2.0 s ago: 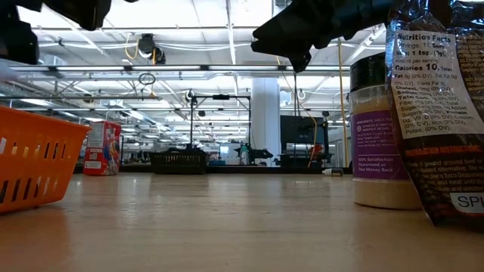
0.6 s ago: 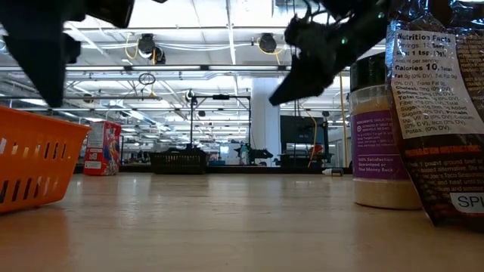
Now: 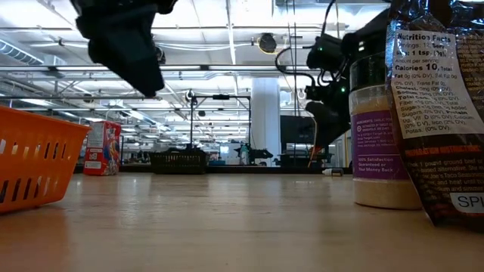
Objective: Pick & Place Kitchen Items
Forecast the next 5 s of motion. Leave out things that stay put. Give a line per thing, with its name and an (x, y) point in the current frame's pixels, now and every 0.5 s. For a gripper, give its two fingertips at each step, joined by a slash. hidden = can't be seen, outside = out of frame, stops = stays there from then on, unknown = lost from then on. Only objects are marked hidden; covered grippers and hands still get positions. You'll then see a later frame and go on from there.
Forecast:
small white bottle with dark cap: (333, 172) (333, 172) (333, 172) (333, 172) (333, 172) (333, 172) (333, 172) (331, 165) (324, 149) (297, 100) hidden
robot's left gripper: (151, 96)/(158, 88) (168, 93)/(175, 85) (169, 93)/(176, 85) (172, 91)/(180, 82) (174, 89)/(182, 80) (174, 89)/(182, 79) (174, 89)/(182, 79) (174, 89)/(182, 80) (174, 89)/(182, 80) (180, 85)/(188, 74) (228, 40)/(237, 22)
robot's right gripper: (317, 151)/(321, 150) (329, 161)/(335, 161) (331, 170)/(339, 169) (330, 170)/(338, 169) (329, 172)/(337, 171) (330, 174)/(338, 172) (331, 176)/(338, 175) (332, 181)/(339, 180) (332, 164)/(334, 164) (301, 116)/(302, 118) (288, 31)/(287, 36)

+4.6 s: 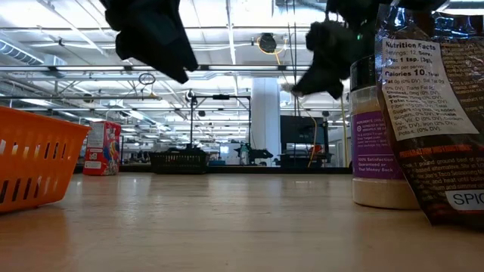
small white bottle with dark cap: (292, 90) hidden hidden hidden hidden hidden hidden (208, 15) (61, 44) hidden hidden
robot's left gripper: (185, 81)/(194, 69) (241, 22)/(249, 3) outside outside outside outside outside (208, 11)/(206, 6) (37, 42)/(30, 31) outside (2, 72)/outside
robot's right gripper: (295, 102)/(296, 104) (292, 16)/(290, 22) outside outside outside outside outside (300, 3)/(288, 22) (300, 2)/(288, 21) (302, 8)/(290, 27) (321, 43)/(307, 59)

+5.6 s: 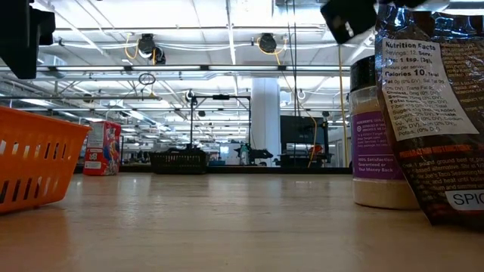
spice jar with purple label: (386, 131) (390, 131) (393, 130) (387, 126) (344, 109) (302, 91) (265, 73) (250, 56) (240, 45) (233, 51) (221, 69)
robot's left gripper: (27, 76)/(16, 46) (30, 77)/(20, 48) (30, 77)/(19, 48) (30, 77)/(19, 47) (35, 77)/(25, 48) (49, 78)/(42, 52) (98, 77)/(100, 59) (205, 51)/(215, 39) (233, 55)/(245, 43) (243, 52)/(250, 46) (223, 72)/(231, 70)
robot's right gripper: outside/(334, 24) (378, 58)/(340, 80) (393, 58)/(352, 85) (405, 78)/(359, 102) (380, 98)/(347, 111) (321, 59)/(304, 73) (271, 53)/(267, 65) (259, 36)/(256, 51) (252, 22)/(248, 38) (251, 23)/(247, 38) (263, 52)/(262, 61)

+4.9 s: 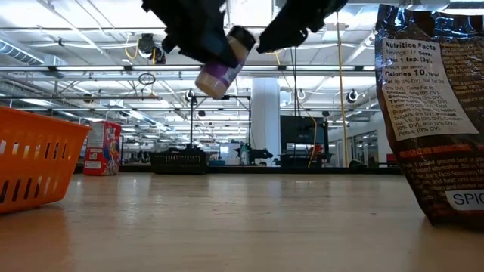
spice jar with purple label: (225, 63) (204, 93) (199, 108) (186, 126) (177, 143) (175, 148) stops
robot's left gripper: (230, 65)/(238, 62) (205, 92)/(213, 93) (197, 107)/(206, 107) (185, 127)/(194, 126) (176, 139)/(186, 138) (173, 144)/(191, 142) (175, 130)/(194, 127) (155, 118)/(175, 118) (121, 119)/(143, 121) (106, 120)/(128, 124) (91, 125)/(115, 131)
robot's right gripper: (258, 45)/(256, 56) (276, 61)/(273, 69) (300, 71)/(292, 81) (301, 72)/(291, 82) (295, 64)/(285, 76) stops

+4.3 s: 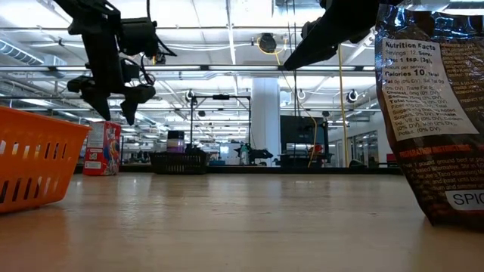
red cereal box: (102, 148) (102, 148) (102, 148) (104, 145) (120, 127) (157, 97) (199, 69) (242, 41) (259, 41) (260, 33) (260, 28)
robot's left gripper: (111, 120)/(133, 124) (93, 121)/(116, 127) (97, 130)/(116, 136) (103, 132)/(108, 134) (113, 119)/(117, 119) (154, 69)/(155, 66) (184, 32)/(182, 27) (220, 22)/(220, 19) (247, 10)/(247, 8) (242, 19)/(243, 17) (225, 11)/(224, 8)
robot's right gripper: (294, 63)/(284, 75) (294, 63)/(284, 75) (294, 63)/(284, 75) (294, 63)/(284, 75) (293, 64)/(284, 75) (288, 59)/(280, 71) (254, 38)/(257, 52) (252, 19)/(251, 39) (252, 25)/(251, 42) (253, 26)/(252, 32) (253, 20)/(252, 26)

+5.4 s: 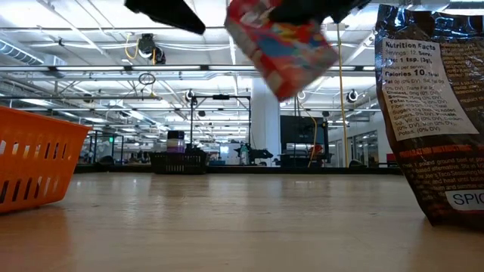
robot's left gripper: (209, 28)/(209, 26) (193, 36)/(194, 31) stops
robot's right gripper: (264, 23)/(262, 30) outside outside outside outside outside outside outside outside outside (453, 4)/(390, 47)

